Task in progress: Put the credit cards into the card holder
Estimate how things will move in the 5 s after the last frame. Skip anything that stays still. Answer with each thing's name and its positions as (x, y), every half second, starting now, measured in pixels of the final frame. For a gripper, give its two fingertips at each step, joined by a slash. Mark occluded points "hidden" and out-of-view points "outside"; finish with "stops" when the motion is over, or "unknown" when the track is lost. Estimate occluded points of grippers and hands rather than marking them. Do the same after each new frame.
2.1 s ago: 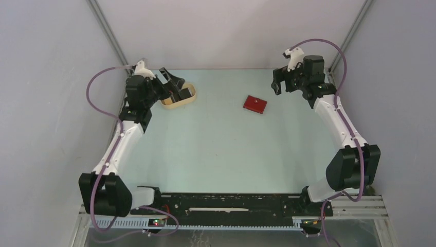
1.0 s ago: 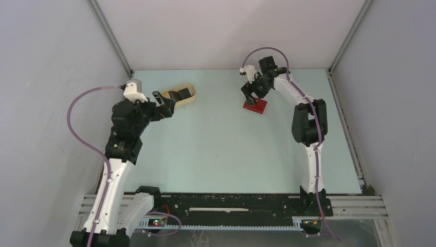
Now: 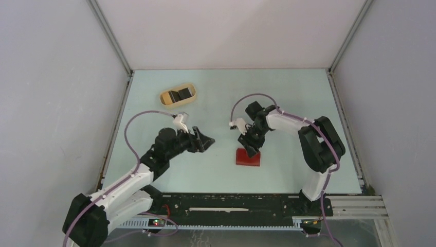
red card holder: (248, 157) (249, 164) (248, 163) (248, 163) (247, 162) (247, 162) (247, 162) (247, 160) (245, 151) (245, 155) (245, 145)
robot's left gripper: (204, 139)/(214, 140) (218, 159)/(224, 160) (229, 160)/(234, 160) (235, 161)/(238, 161) (238, 161)/(238, 161) (238, 161)/(238, 161) (238, 160)/(238, 160) (238, 159)/(238, 159) (223, 155)/(228, 156) stops
robot's right gripper: (250, 156)/(253, 150) (253, 164)/(253, 149) (251, 165)/(249, 154) (249, 163)/(248, 158) (249, 164)/(248, 156) (247, 162)/(247, 156) (247, 156)/(247, 156) (251, 144)/(251, 144) (249, 142)/(249, 142) (252, 137)/(252, 137) (256, 126)/(256, 126)

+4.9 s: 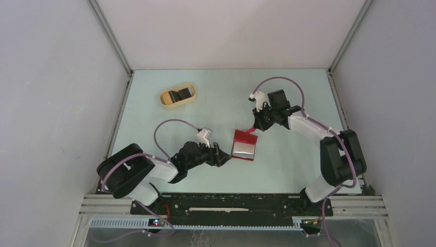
red card holder: (245, 145) (247, 143) (247, 144) (247, 144) (247, 146) (245, 152) (242, 160) (241, 164) stops
robot's left gripper: (223, 153)/(231, 156) (223, 151)/(230, 153) (222, 147)/(227, 149) (220, 151)/(225, 152) (221, 150)/(226, 152) (221, 154)/(226, 156) (224, 153)/(229, 160) (228, 159)/(233, 166) (234, 161)/(235, 164) (236, 163)/(236, 163) (234, 161)/(234, 161)
robot's right gripper: (255, 126)/(255, 126) (267, 130)/(273, 126) (243, 149)/(246, 135) (243, 155)/(250, 143) (244, 152)/(249, 145) (247, 150)/(247, 150) (243, 163)/(243, 163) (243, 163)/(243, 163) (241, 164)/(241, 164) (243, 166)/(242, 158) (246, 159)/(245, 155)

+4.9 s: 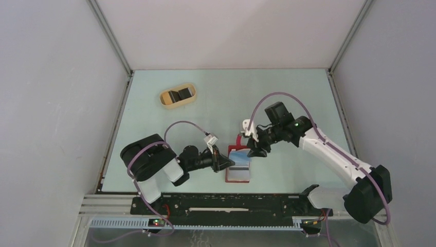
red card holder: (238, 164) (238, 163) (237, 160) (237, 156) (237, 155) (237, 159) (238, 162) (236, 163) (235, 163) (236, 159) (234, 152)
robot's right gripper: (247, 156)/(246, 148) (240, 156)/(240, 156) (241, 152)/(241, 152) (240, 165)/(240, 165) (242, 165)/(242, 165) (243, 163)/(242, 161) (251, 175)/(247, 168) (254, 181)/(250, 172) (256, 179)/(252, 170) (256, 178)/(252, 168) (254, 168)/(252, 157)

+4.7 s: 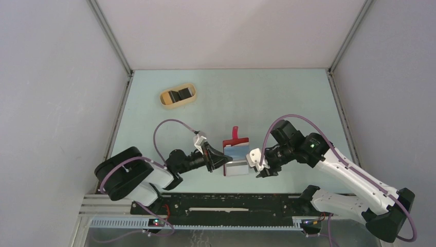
red card holder: (236, 157) (233, 148) (230, 146) (229, 147) (228, 148) (228, 148) (230, 151) (233, 155) stops
robot's left gripper: (232, 157)/(232, 157) (229, 146)/(229, 146) (212, 145)/(217, 144) (196, 124)/(211, 128) (202, 130)/(214, 133) (209, 127)/(217, 128) (216, 126)/(216, 126) (213, 141)/(213, 141) (191, 124)/(206, 123) (172, 92)/(186, 87) (170, 90)/(179, 88)
robot's right gripper: (256, 176)/(253, 167) (253, 158)/(253, 147) (253, 152)/(255, 140) (249, 163)/(247, 144) (243, 161)/(243, 147) (244, 161)/(245, 149) (245, 160)/(246, 148) (246, 159)/(246, 148) (247, 158)/(248, 146) (247, 156)/(249, 144) (247, 154)/(249, 143)

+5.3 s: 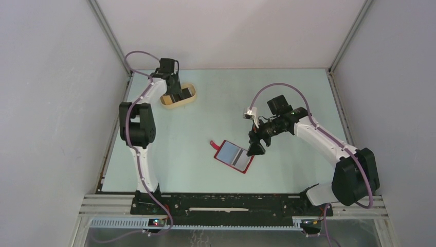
beige oval tray with cards: (178, 96) (178, 96) (178, 96) (178, 96) (178, 96) (179, 97) (182, 108) (185, 118) (187, 121) stops
robot's left gripper: (170, 94)/(177, 93) (172, 96)/(178, 94) (180, 86)/(185, 85) (188, 91)/(194, 90) (192, 90)/(199, 89) (196, 95)/(199, 95) (198, 108)/(199, 108) (201, 126)/(205, 126) (180, 116)/(191, 117) (175, 119)/(184, 121) (177, 121)/(183, 122)
robot's right gripper: (247, 154)/(250, 143) (247, 154)/(250, 143) (248, 152)/(250, 141) (247, 150)/(250, 140) (248, 150)/(251, 140) (250, 147)/(254, 137) (251, 146)/(255, 137) (249, 144)/(251, 136) (246, 143)/(247, 134) (245, 138)/(247, 131) (244, 137)/(247, 131)

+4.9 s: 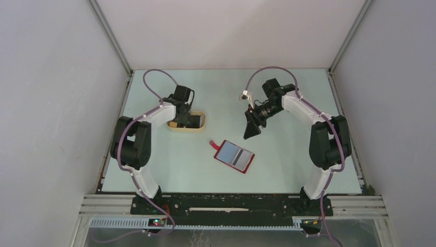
robot's left gripper: (176, 121)/(183, 122) (178, 121)/(182, 121) (178, 121)/(181, 121) (177, 121)/(179, 121) (174, 121)/(183, 122) (178, 120)/(183, 121) (178, 120)/(181, 120) (180, 119)/(180, 119) (180, 119)/(181, 119) (181, 119)/(181, 119) (181, 112)/(188, 112)

